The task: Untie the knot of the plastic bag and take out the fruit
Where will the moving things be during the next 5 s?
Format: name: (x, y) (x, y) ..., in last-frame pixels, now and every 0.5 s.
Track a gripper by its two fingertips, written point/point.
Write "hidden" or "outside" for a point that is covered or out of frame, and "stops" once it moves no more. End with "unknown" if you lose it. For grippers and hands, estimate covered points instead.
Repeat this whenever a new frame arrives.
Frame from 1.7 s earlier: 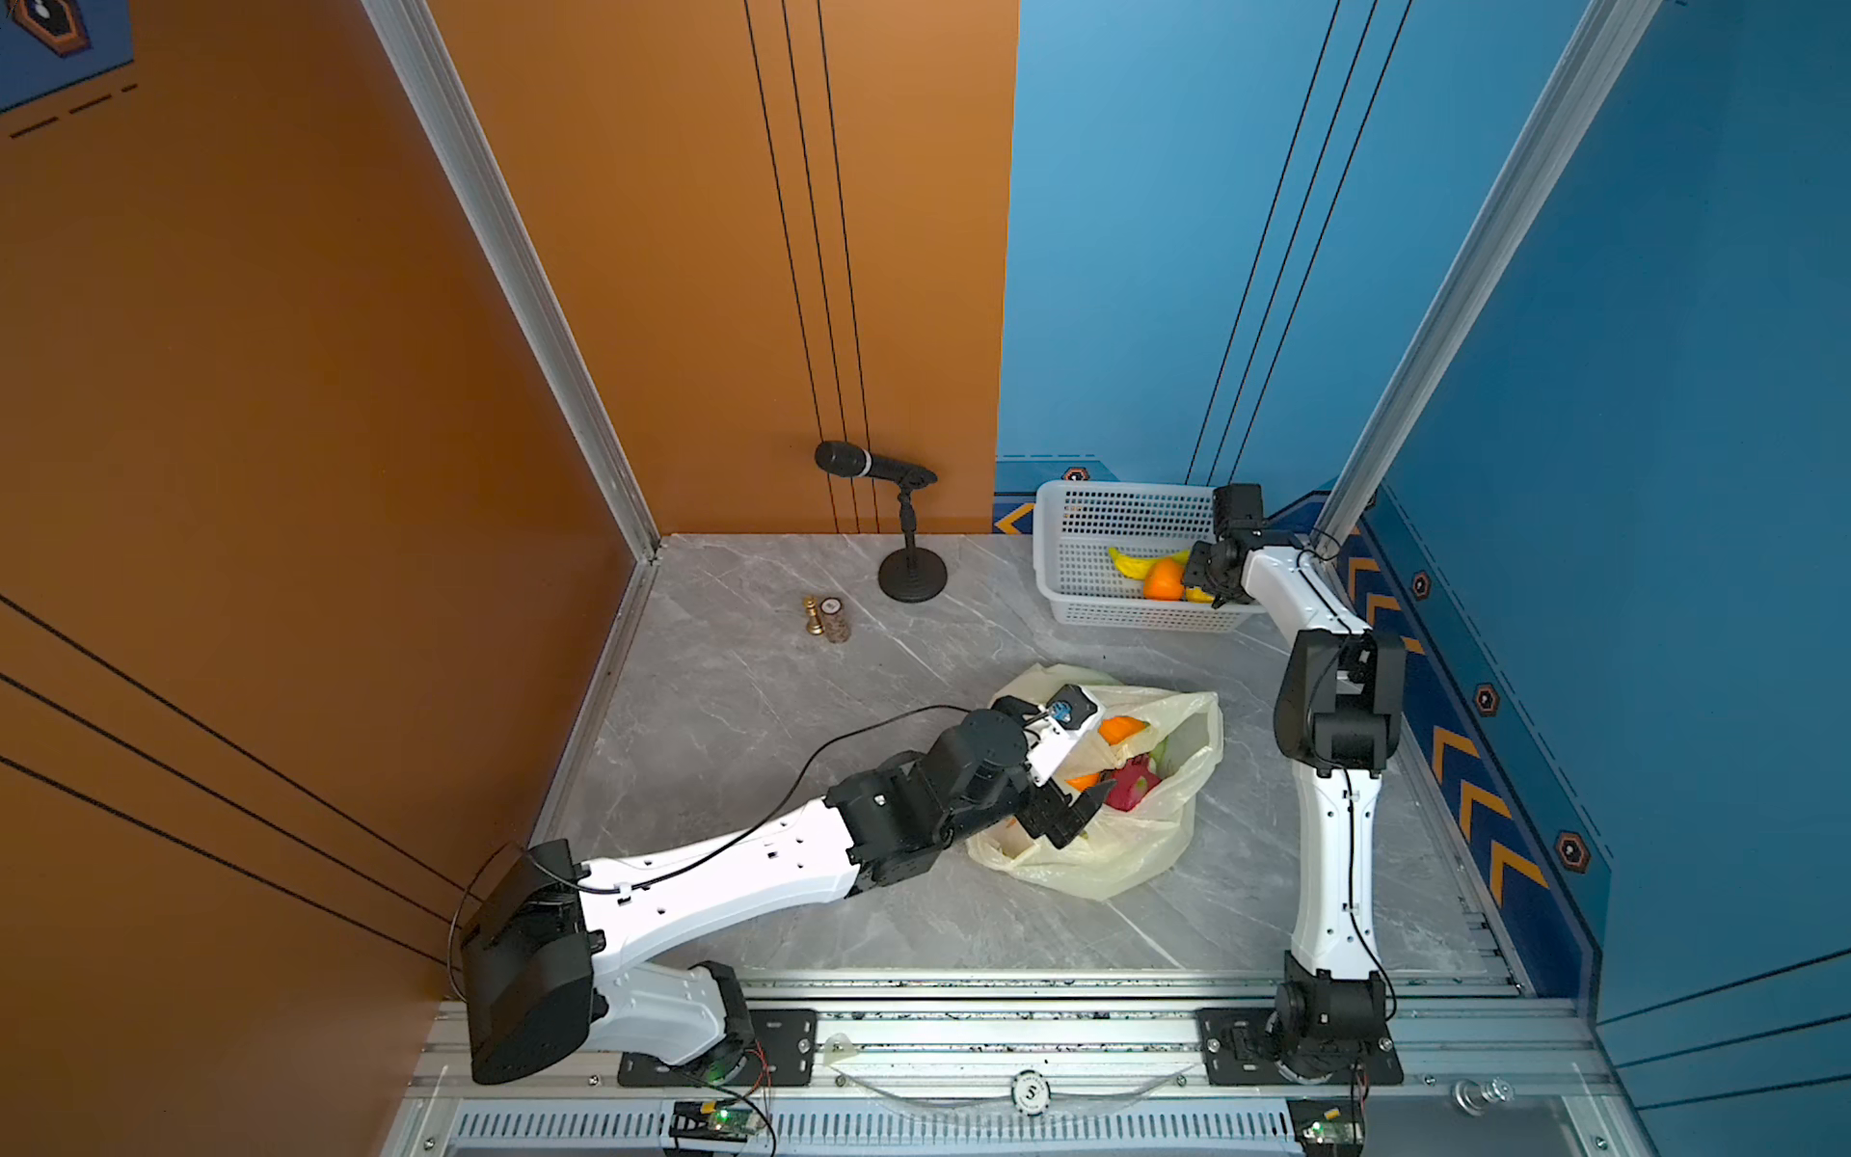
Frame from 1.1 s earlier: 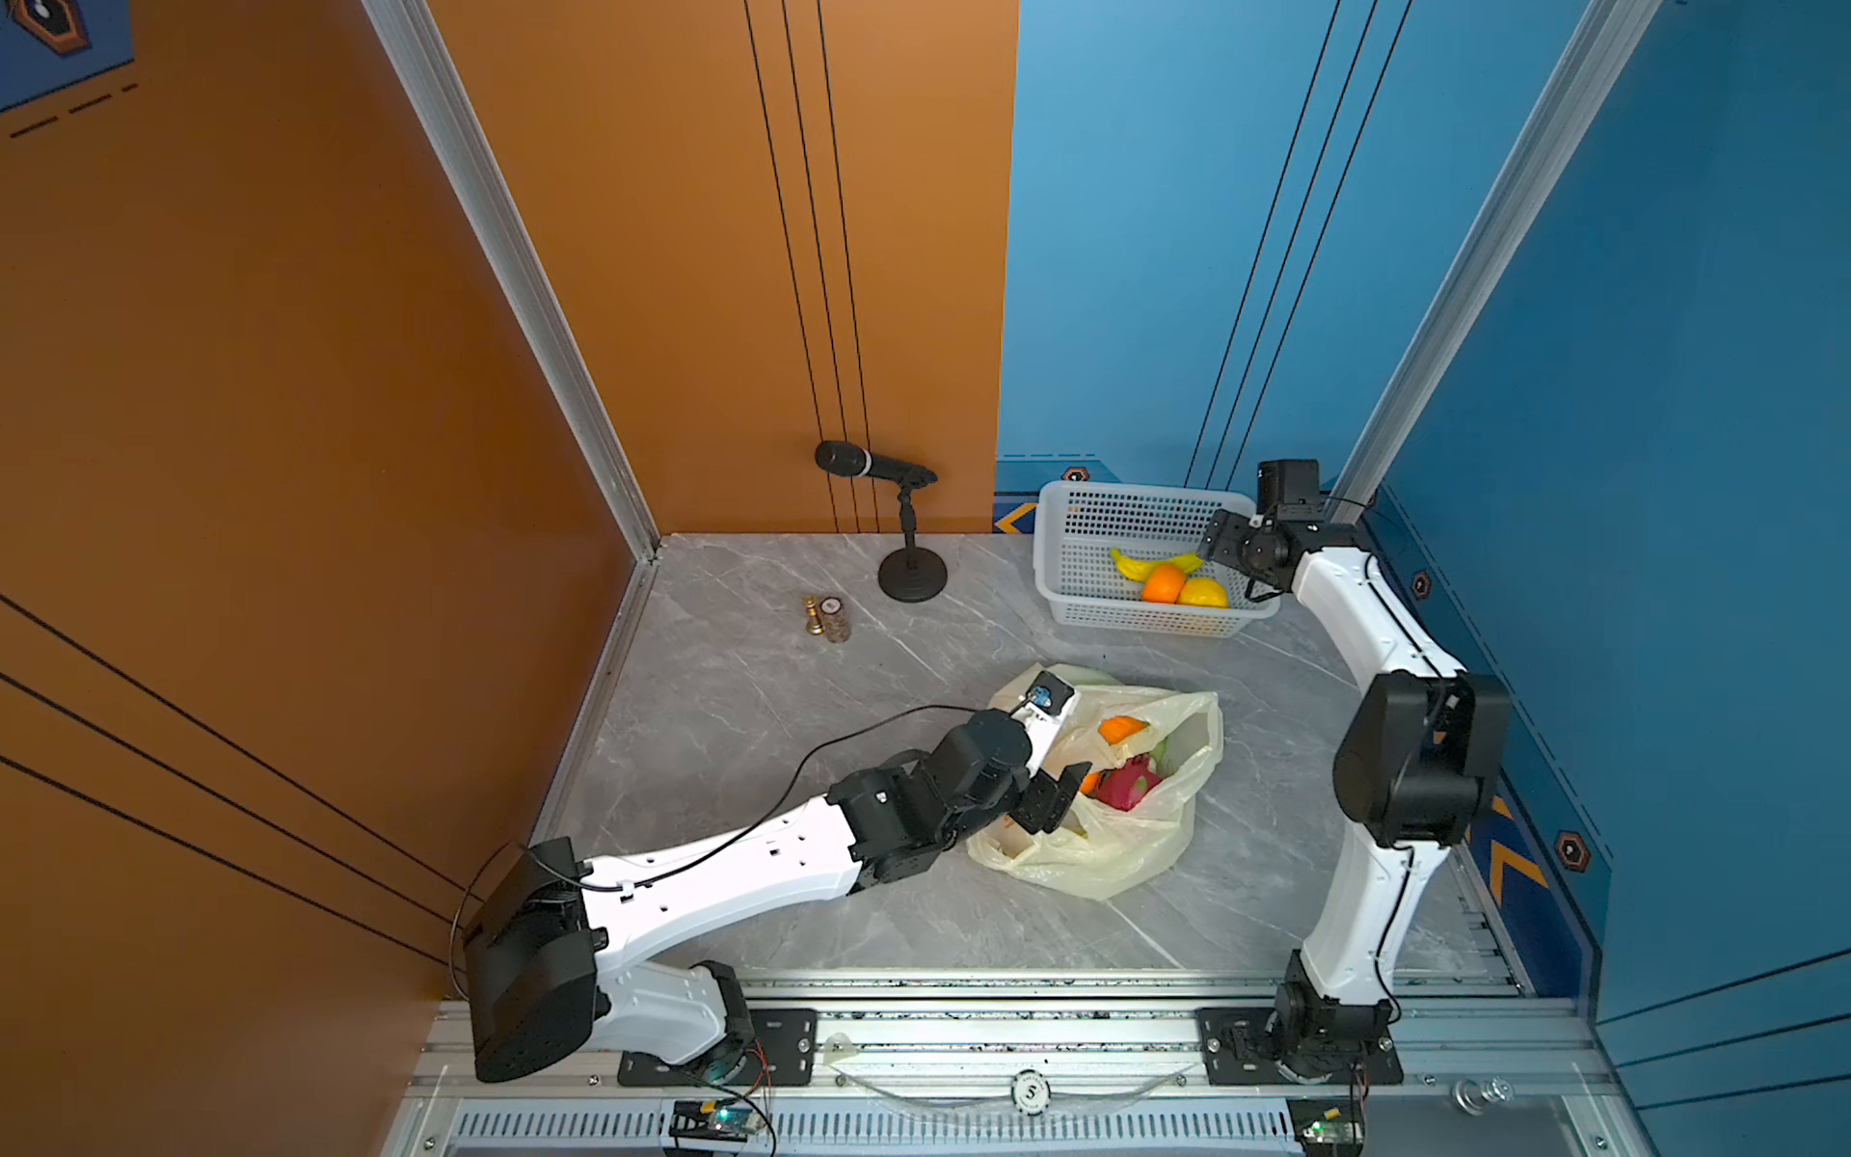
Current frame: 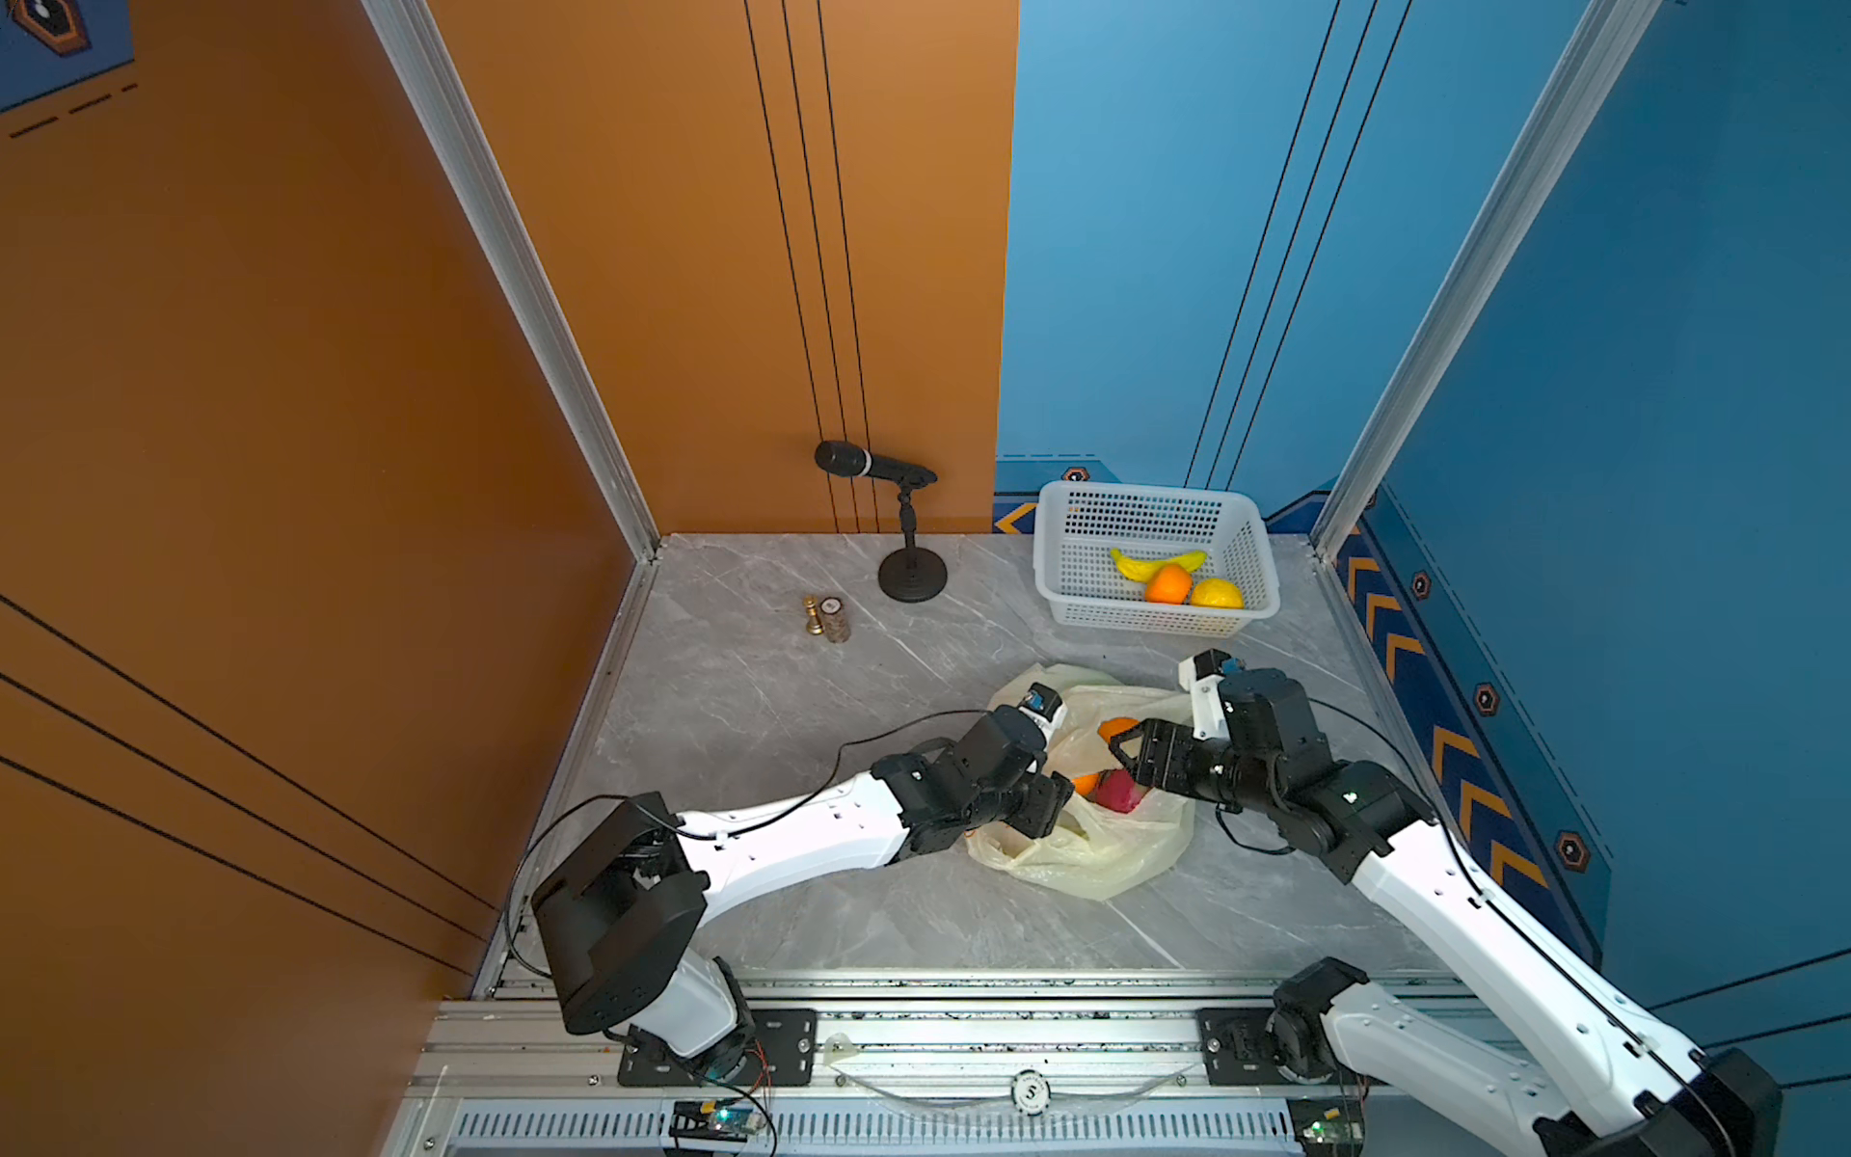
orange: (1090, 781) (1101, 758) (1109, 742) (1112, 740) (1114, 738) (1110, 735) (1102, 729) (1105, 735) (1108, 735) (1110, 753) (1130, 737)
robot's left gripper: (1030, 768)/(1070, 790) (1029, 826)/(1063, 851) (1036, 782)/(1076, 810) (1068, 728)/(1109, 751) (1076, 734)/(1116, 756) (1069, 770)/(1105, 802) (1061, 732)/(1102, 758) (1054, 751)/(1099, 782) (1060, 763)/(1093, 786) (1095, 757)/(1126, 789) (1122, 719)/(1149, 761)
robot's right gripper: (1112, 744)/(1157, 756) (1055, 725)/(1094, 741) (1040, 646)/(1077, 665) (1043, 644)/(1079, 665) (1057, 639)/(1094, 664) (1063, 611)/(1099, 643) (1081, 574)/(1104, 618) (1100, 595)/(1128, 636) (1132, 611)/(1165, 650) (1129, 643)/(1167, 681) (1160, 665)/(1196, 694)

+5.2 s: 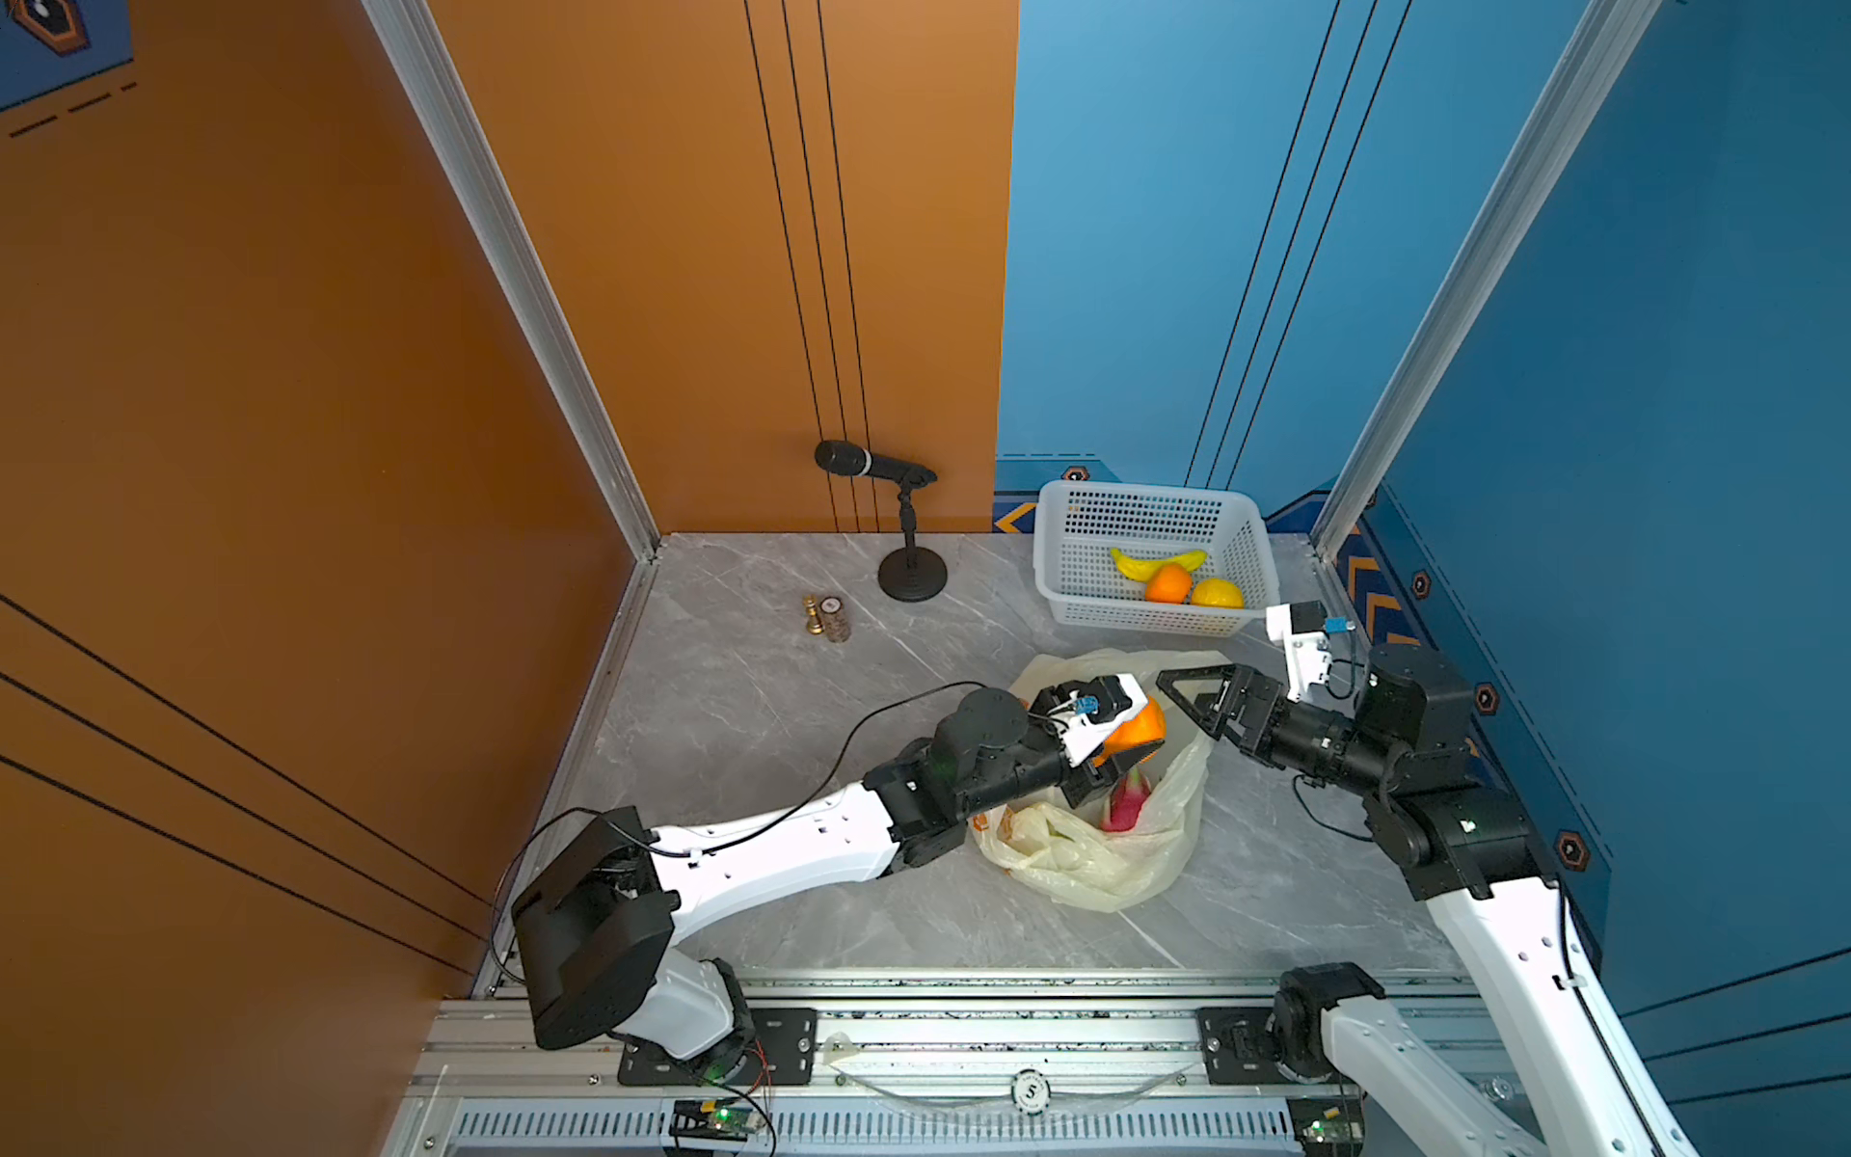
orange: (1139, 723) (1163, 720) (1168, 712) (1177, 658) (1186, 604) (1194, 550) (1199, 560) (1205, 565) stops
robot's left gripper: (1133, 697)/(1160, 744) (1165, 690)/(1188, 743) (1155, 674)/(1197, 764) (1081, 633)/(1138, 707) (1078, 632)/(1135, 700) (1067, 655)/(1124, 721) (1059, 666)/(1117, 732) (1061, 691)/(1119, 758) (1063, 738)/(1104, 776) (1052, 760)/(1088, 791) (1008, 727)/(1059, 763)
robot's right gripper: (1161, 679)/(1195, 701) (1136, 711)/(1158, 715) (1144, 698)/(1160, 701) (1154, 563)/(1172, 571) (1177, 493)/(1197, 508) (1188, 526)/(1209, 538) (1190, 533)/(1219, 550) (1209, 497)/(1258, 523) (1256, 520)/(1313, 550) (1193, 672)/(1252, 687) (1138, 737)/(1195, 742)

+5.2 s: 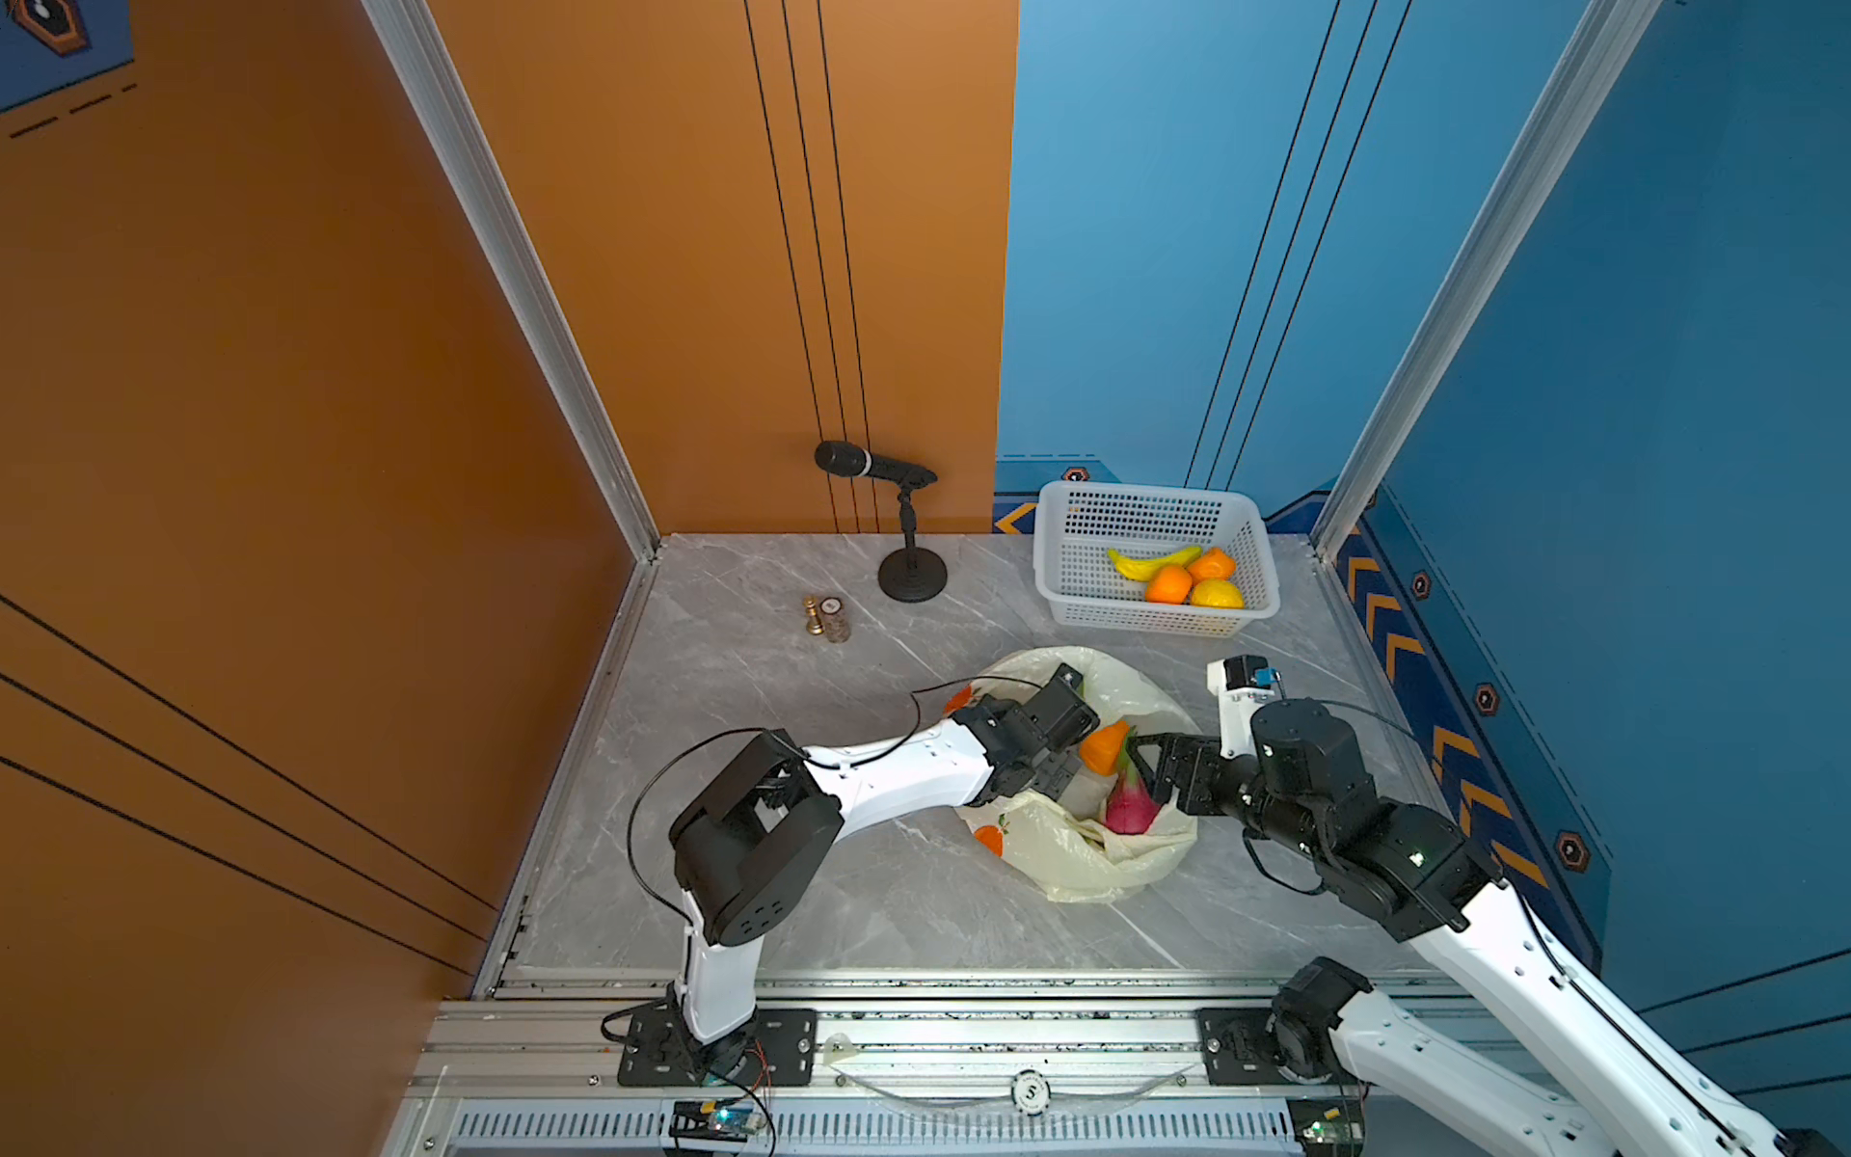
orange: hidden hidden hidden (1056, 752) (1074, 737) (1096, 719) (1118, 701) (1134, 648) (1150, 565) (1135, 568) (1116, 587)
robot's left gripper: (992, 720)/(1050, 762) (993, 746)/(1033, 772) (1005, 745)/(1041, 769) (1035, 734)/(1069, 766) (1066, 713)/(1096, 752) (1102, 682)/(1130, 729) (1122, 667)/(1148, 717) (1110, 639)/(1160, 719) (1111, 669)/(1157, 751) (1141, 668)/(1188, 746) (1146, 671)/(1194, 747)
robot's right gripper: (1130, 744)/(1187, 748) (1124, 742)/(1182, 748) (1109, 735)/(1170, 745) (1105, 698)/(1165, 711) (1148, 670)/(1208, 689) (1122, 670)/(1162, 682) (1096, 682)/(1115, 687) (1114, 643)/(1138, 649) (1148, 539)/(1178, 553) (1122, 547)/(1152, 559) (1105, 578)/(1141, 590)

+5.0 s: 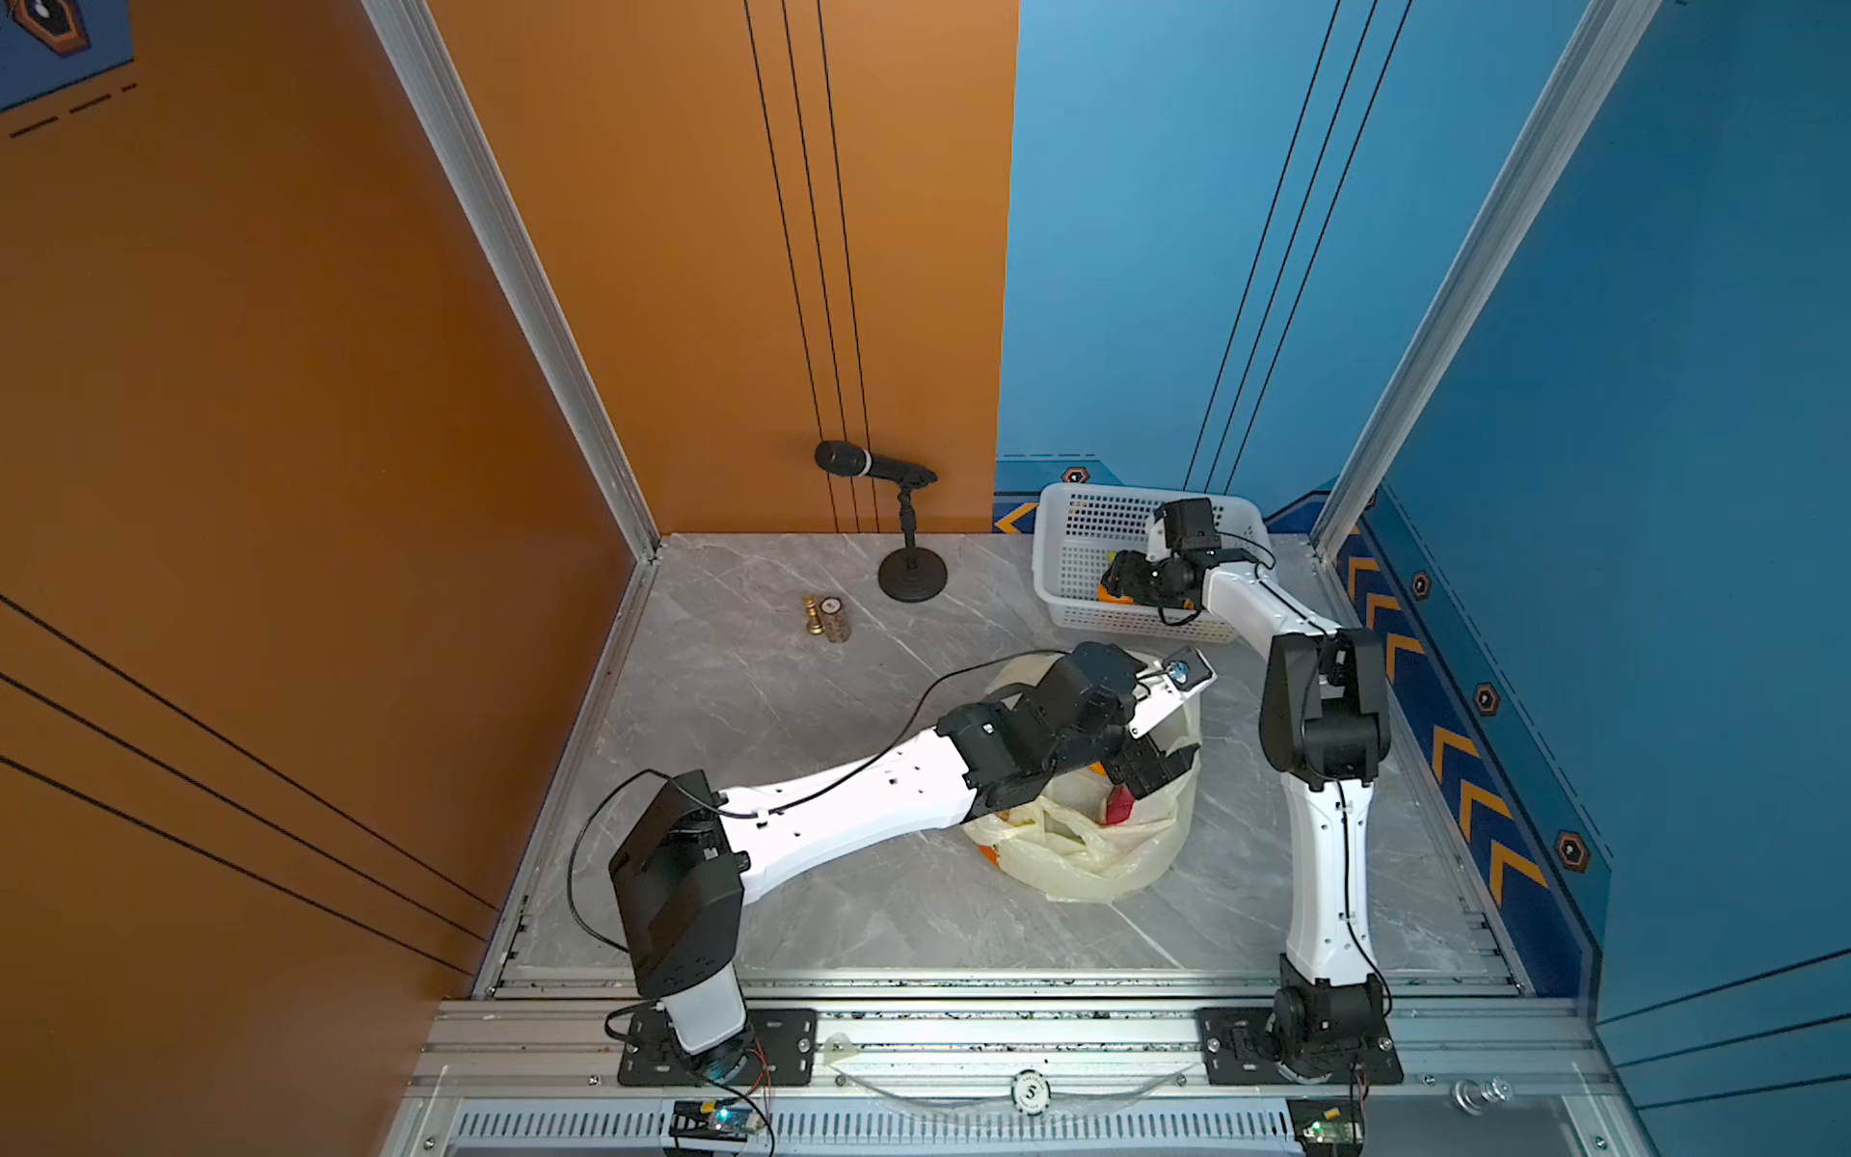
pale yellow plastic bag: (1085, 778) (1085, 778) (1084, 778) (1082, 779) (1081, 786) (1078, 783) (1076, 781) (1070, 779) (1062, 776) (1054, 776) (1047, 777)
pink dragon fruit: (1119, 795) (1119, 795) (1119, 795) (1119, 797) (1115, 813) (1111, 813) (1108, 813) (1104, 807) (1102, 797) (1103, 778) (1105, 755)
robot's left gripper: (1146, 671)/(1194, 747) (1103, 689)/(1153, 763) (1023, 694)/(1082, 737) (1019, 764)/(1066, 794) (1065, 841)/(1107, 886) (1087, 786)/(1140, 824) (1077, 784)/(1140, 815) (1075, 812)/(1118, 835) (1076, 795)/(1117, 827) (1067, 777)/(1103, 819) (1079, 744)/(1115, 793)
robot's right gripper: (1105, 578)/(1141, 590) (1125, 534)/(1171, 548) (1185, 557)/(1243, 572) (1146, 712)/(1212, 712) (1149, 815)/(1209, 815) (1183, 840)/(1205, 843) (1144, 836)/(1162, 839) (1139, 830)/(1172, 837) (1131, 745)/(1187, 760) (1141, 733)/(1196, 752) (1130, 765)/(1185, 782)

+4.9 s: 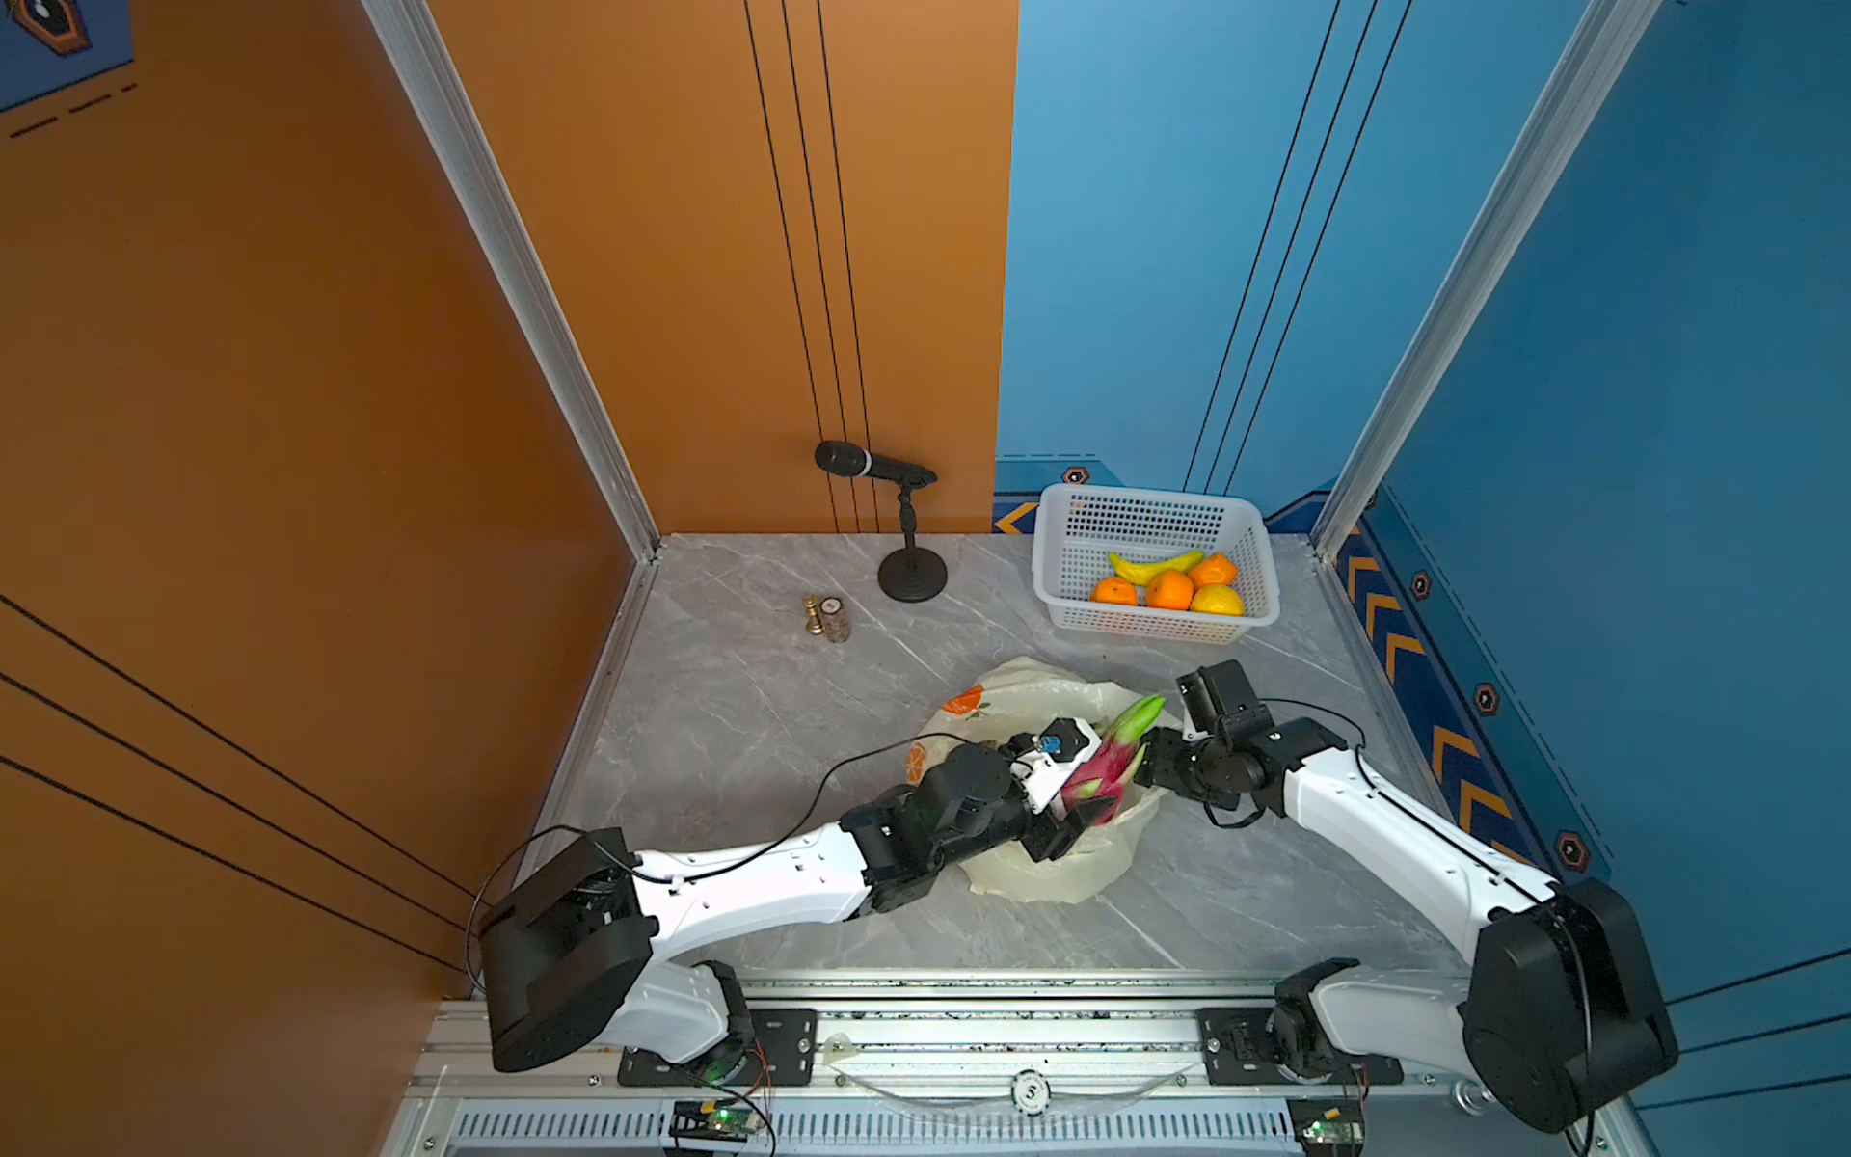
pink dragon fruit: (1105, 758) (1105, 733) (1105, 714) (1105, 720) (1103, 720) (1100, 720) (1106, 703) (1110, 597) (1101, 556) (1093, 562) (1086, 563)
robot's left gripper: (1075, 751)/(1111, 800) (1081, 714)/(1121, 762) (1076, 697)/(1117, 741) (1082, 700)/(1123, 745) (1073, 704)/(1113, 749) (1076, 703)/(1115, 749) (1052, 685)/(1112, 753) (989, 694)/(1055, 745) (924, 711)/(974, 730) (871, 697)/(923, 710) (939, 687)/(988, 714)
robot's right gripper: (1133, 764)/(1187, 780) (1124, 739)/(1183, 761) (1158, 684)/(1201, 710) (1113, 693)/(1142, 710) (1079, 710)/(1116, 722) (1069, 724)/(1101, 737) (1093, 708)/(1113, 717) (1108, 592)/(1121, 607) (1098, 541)/(1124, 555) (1098, 555)/(1124, 569) (1083, 550)/(1112, 566)

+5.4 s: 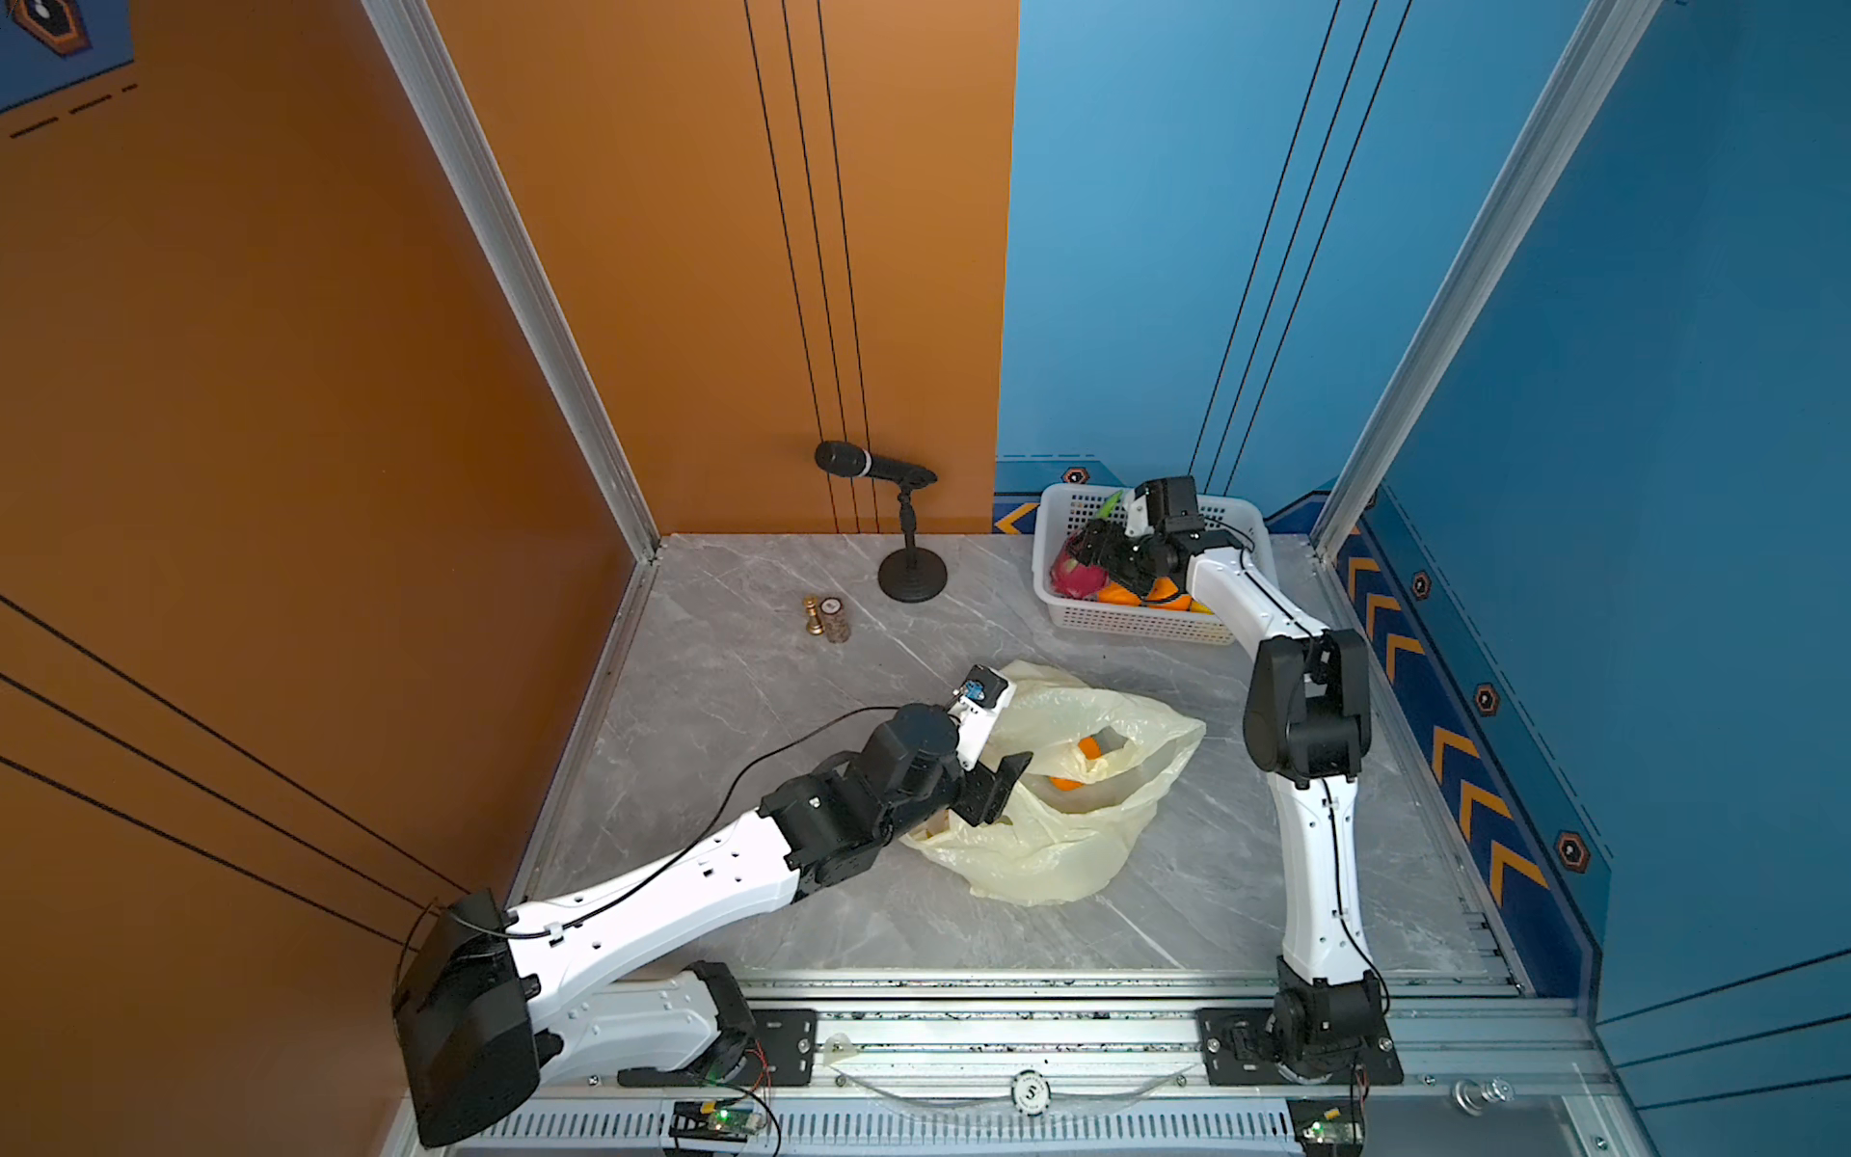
pale yellow plastic bag: (1047, 784) (1047, 784) (1047, 784) (1047, 784) (1049, 782) (1050, 781) (1057, 759) (1060, 743) (1064, 737) (1070, 744) (1073, 749)
orange: (1064, 778) (1064, 778) (1064, 778) (1065, 779) (1069, 770) (1073, 761) (1080, 735) (1089, 719) (1098, 719) (1111, 733) (1119, 743)
robot's left gripper: (982, 722)/(1028, 758) (996, 730)/(1044, 764) (973, 703)/(1015, 716) (977, 788)/(1010, 804) (1001, 817)/(1034, 839) (1008, 762)/(1053, 794) (1025, 710)/(1085, 746) (1053, 694)/(1103, 724) (1082, 729)/(1105, 747) (1099, 733)/(1121, 758) (1101, 718)/(1122, 749)
robot's right gripper: (1070, 547)/(1108, 569) (1087, 535)/(1134, 565) (1139, 499)/(1194, 527) (1099, 668)/(1153, 667) (1051, 792)/(1100, 785) (1053, 721)/(1094, 720) (1056, 685)/(1081, 693) (1075, 685)/(1104, 699) (1100, 647)/(1136, 671) (1103, 653)/(1142, 679) (1096, 676)/(1139, 703)

